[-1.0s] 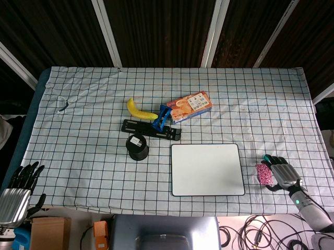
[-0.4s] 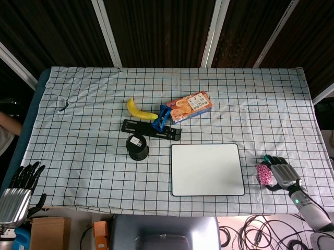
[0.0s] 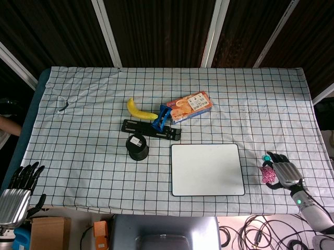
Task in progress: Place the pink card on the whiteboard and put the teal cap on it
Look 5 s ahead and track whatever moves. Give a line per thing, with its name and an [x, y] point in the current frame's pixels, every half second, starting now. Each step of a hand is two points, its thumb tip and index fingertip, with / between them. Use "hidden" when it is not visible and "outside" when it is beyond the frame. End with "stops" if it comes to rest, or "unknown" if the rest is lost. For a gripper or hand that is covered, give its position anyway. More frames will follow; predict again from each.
pink patterned card: [268, 174] [243, 160] [215, 164] stops
teal cap: [267, 158] hidden [267, 158] [267, 158] [267, 158] [267, 158] [267, 158] [267, 160] [264, 156] [234, 152] [219, 160]
right robot hand: [266, 183]/[263, 166] [245, 170]/[239, 151] [222, 174]/[213, 151] [239, 172]/[232, 148] [269, 165]/[267, 150] [268, 165]/[267, 153] [267, 164]/[267, 154] [267, 164]/[267, 156] [264, 160]/[265, 152] [235, 156]/[233, 147] [221, 165]/[217, 155]

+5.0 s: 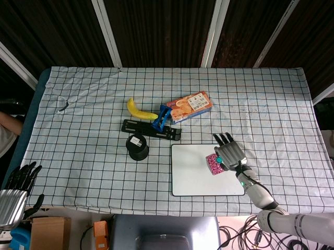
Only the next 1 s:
right robot hand: [221, 165]/[217, 155] [220, 167]/[214, 154] [252, 173]/[248, 144]

